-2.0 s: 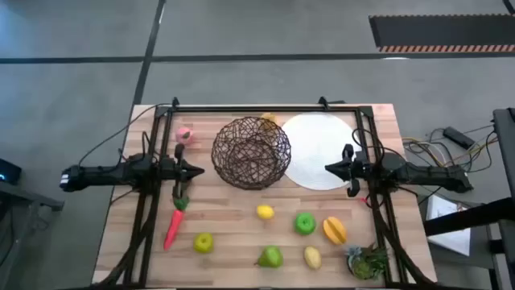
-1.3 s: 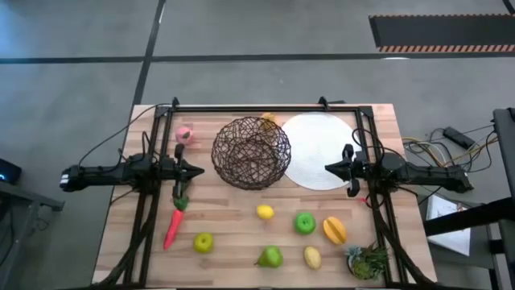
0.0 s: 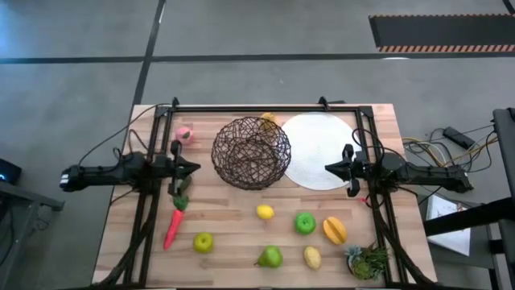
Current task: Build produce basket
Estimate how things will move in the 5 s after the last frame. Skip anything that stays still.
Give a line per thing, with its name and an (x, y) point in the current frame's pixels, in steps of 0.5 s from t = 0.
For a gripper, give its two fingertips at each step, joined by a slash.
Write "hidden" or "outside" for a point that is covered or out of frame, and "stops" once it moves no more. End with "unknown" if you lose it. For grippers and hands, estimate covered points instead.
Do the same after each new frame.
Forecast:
black wire basket: (251, 153) (251, 153) (251, 153) (251, 153) (251, 153) (263, 133) (289, 120) (311, 118) (316, 124) (317, 127) (322, 132)
robot's left gripper: (203, 166)/(203, 166) (217, 162)/(217, 162) (243, 162)/(244, 168) (238, 178)/(236, 187) (237, 181)/(236, 186) (250, 170)/(250, 171) (277, 151)/(277, 151) (296, 145)/(296, 146) (300, 154)/(300, 154) (301, 158)/(301, 158) (306, 159)/(305, 160)

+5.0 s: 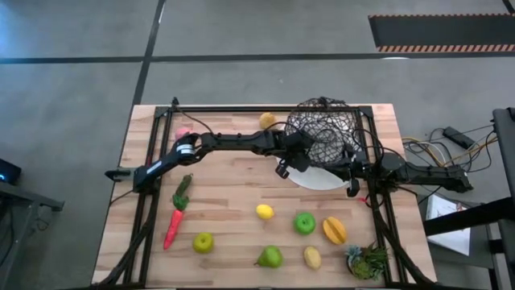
orange starfruit: (335, 230) (335, 230) (335, 230) (335, 230) (335, 230) (335, 230) (335, 230) (335, 230) (335, 230) (335, 230) (326, 193)
robot's left gripper: (306, 159)/(305, 160) (311, 154)/(305, 162) (304, 140)/(297, 154) (275, 132)/(275, 147) (242, 150)/(246, 164) (241, 160)/(244, 174) (243, 165)/(246, 178) (252, 182)/(251, 195) (255, 185)/(254, 198) stops
robot's right gripper: (324, 170)/(324, 170) (324, 170)/(324, 170) (324, 169)/(324, 169) (324, 169)/(324, 169) (334, 168)/(334, 168) (329, 173)/(329, 173) (316, 194)/(316, 194) (338, 231)/(340, 227) (335, 235)/(340, 230) (336, 232)/(337, 231) (332, 212)/(332, 212)

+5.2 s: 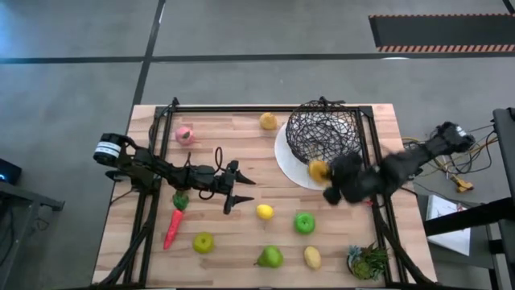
orange starfruit: (320, 172) (318, 128) (332, 123) (330, 122) (323, 124) stops
red carrot with green leaves: (175, 221) (175, 221) (175, 221) (175, 221) (175, 221) (175, 221) (175, 221) (175, 221) (175, 221) (175, 221) (198, 211)
robot's left gripper: (255, 185)/(254, 198) (257, 182)/(256, 196) (258, 181)/(257, 195) (258, 181)/(257, 195) (259, 181)/(258, 194) (259, 181)/(258, 194) (258, 182)/(257, 195) (217, 182)/(222, 192) (175, 223)/(186, 228) (170, 220)/(182, 224) (183, 223)/(187, 225)
robot's right gripper: (322, 171)/(323, 171) (318, 124)/(318, 124) (332, 122)/(332, 121) (327, 119)/(326, 117) (327, 120)/(325, 113) (316, 123)/(317, 119) (296, 168)/(296, 167) (288, 184)/(288, 184) (281, 173)/(282, 173) (280, 175)/(280, 175) (290, 185)/(290, 184)

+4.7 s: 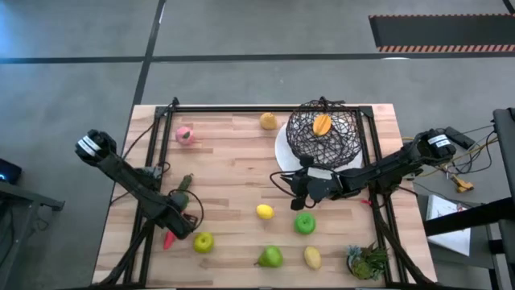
red carrot with green leaves: (175, 221) (210, 207) (266, 171) (307, 134) (313, 120) (309, 119) (308, 121) (310, 127) (314, 139) (318, 147) (318, 147)
robot's left gripper: (172, 220)/(182, 224) (200, 219)/(204, 222) (274, 169)/(273, 174) (319, 125)/(320, 131) (314, 117)/(318, 123) (310, 117)/(314, 122) (309, 119)/(313, 124) (306, 117)/(313, 125) (309, 110)/(316, 120) (299, 133)/(302, 147) (262, 161)/(265, 173)
robot's right gripper: (280, 176)/(281, 176) (299, 185)/(299, 185) (318, 184)/(318, 183) (325, 178)/(326, 177) (327, 176)/(328, 176) (326, 178)/(326, 178) (325, 180)/(325, 180) (323, 182)/(323, 182) (323, 183)/(323, 183) (325, 179)/(325, 179) (320, 190)/(321, 190)

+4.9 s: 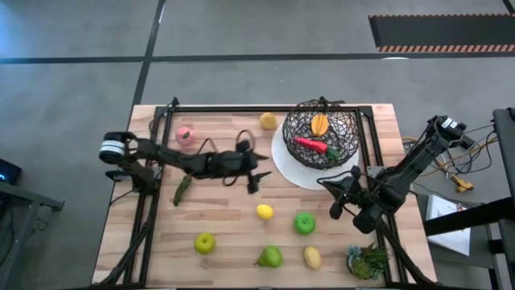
bright green apple: (304, 223) (304, 223) (304, 223) (306, 222) (307, 221) (307, 220) (304, 217) (299, 220) (295, 221) (294, 219) (292, 217)
robot's left gripper: (267, 158)/(270, 171) (256, 161)/(260, 172) (257, 160)/(261, 171) (257, 161)/(261, 172) (257, 161)/(261, 172) (257, 162)/(261, 172) (257, 162)/(261, 173) (257, 162)/(261, 173) (260, 180)/(261, 193) (259, 194)/(258, 206) (266, 197)/(266, 210)
robot's right gripper: (322, 185)/(322, 185) (313, 218)/(313, 213) (302, 227)/(302, 222) (303, 221)/(303, 221) (308, 218)/(308, 218) (306, 222)/(306, 220) (306, 218)/(306, 218) (308, 207)/(308, 207) (312, 220)/(312, 214) (303, 231)/(303, 211) (289, 229)/(290, 209)

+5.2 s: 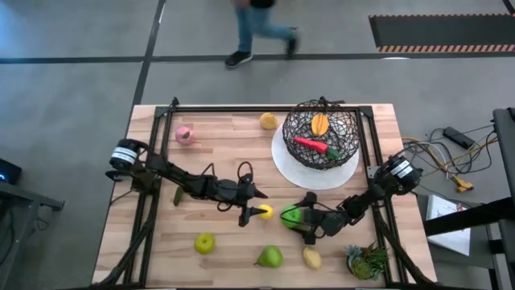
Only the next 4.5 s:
bright green apple: (291, 217) (278, 214) (275, 213) (279, 216) (283, 206) (290, 179) (298, 148) (304, 123) stops
yellow lemon: (265, 212) (259, 210) (257, 211) (261, 211) (255, 213) (257, 219) (260, 226) (263, 231) (261, 228) (258, 224)
robot's left gripper: (268, 198)/(267, 211) (268, 200)/(267, 212) (266, 209)/(265, 219) (272, 207)/(272, 217) (262, 195)/(262, 205) (260, 189)/(261, 199) stops
robot's right gripper: (287, 228)/(288, 208) (284, 225)/(285, 207) (282, 223)/(283, 204) (276, 224)/(277, 204) (278, 217)/(280, 200) (309, 156)/(316, 140) (305, 133)/(310, 120) (303, 132)/(309, 118) (306, 132)/(313, 117) (302, 133)/(309, 119)

